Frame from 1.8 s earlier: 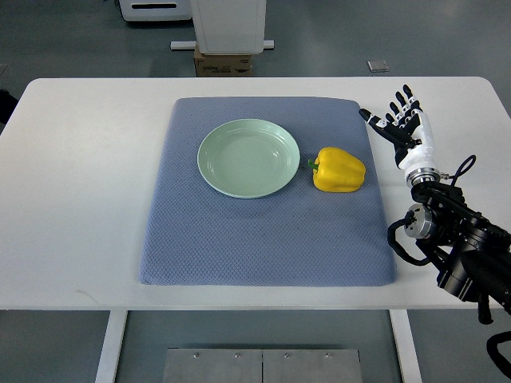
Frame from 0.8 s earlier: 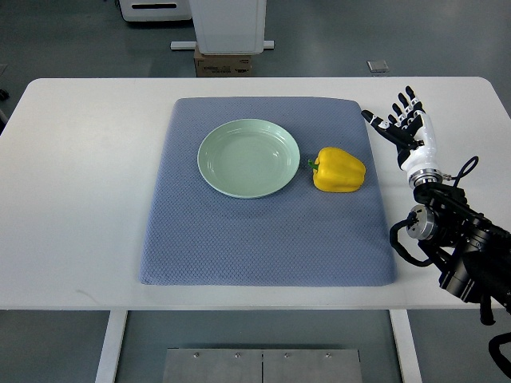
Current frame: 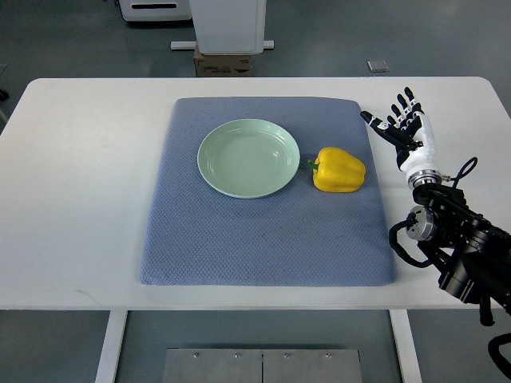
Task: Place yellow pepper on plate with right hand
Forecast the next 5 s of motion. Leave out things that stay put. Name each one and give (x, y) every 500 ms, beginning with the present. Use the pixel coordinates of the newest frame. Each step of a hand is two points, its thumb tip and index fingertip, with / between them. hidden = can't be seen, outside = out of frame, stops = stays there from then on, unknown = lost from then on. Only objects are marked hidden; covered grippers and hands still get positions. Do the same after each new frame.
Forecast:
white and black robot hand: (361, 113)/(406, 88) (360, 113)/(406, 89) (357, 112)/(401, 86) (375, 103)/(422, 74) (368, 106)/(407, 64) (347, 119)/(369, 59) (356, 144)/(357, 79) (364, 168)/(345, 99) (362, 191)/(337, 126) (351, 199)/(325, 139) (340, 197)/(316, 148)

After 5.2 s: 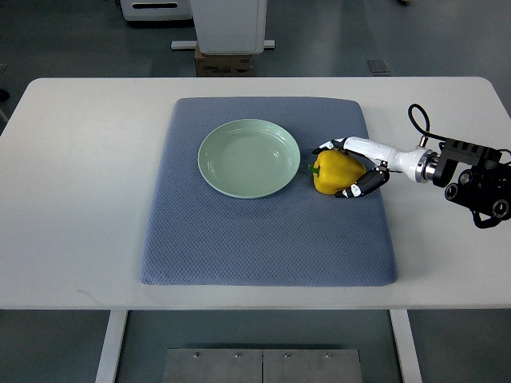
yellow bell pepper: (339, 172) (331, 169) (335, 161) (313, 150) (274, 143) (270, 136) (276, 140) (273, 146) stops
white and black robot hand: (335, 195)/(312, 152) (324, 189)/(307, 149) (327, 181)/(311, 141) (305, 170)/(289, 129) (266, 164)/(249, 121) (262, 157)/(247, 113) (267, 160)/(254, 119) (274, 166)/(260, 111) (279, 155)/(273, 91) (282, 119)/(297, 59) (294, 86)/(329, 35)

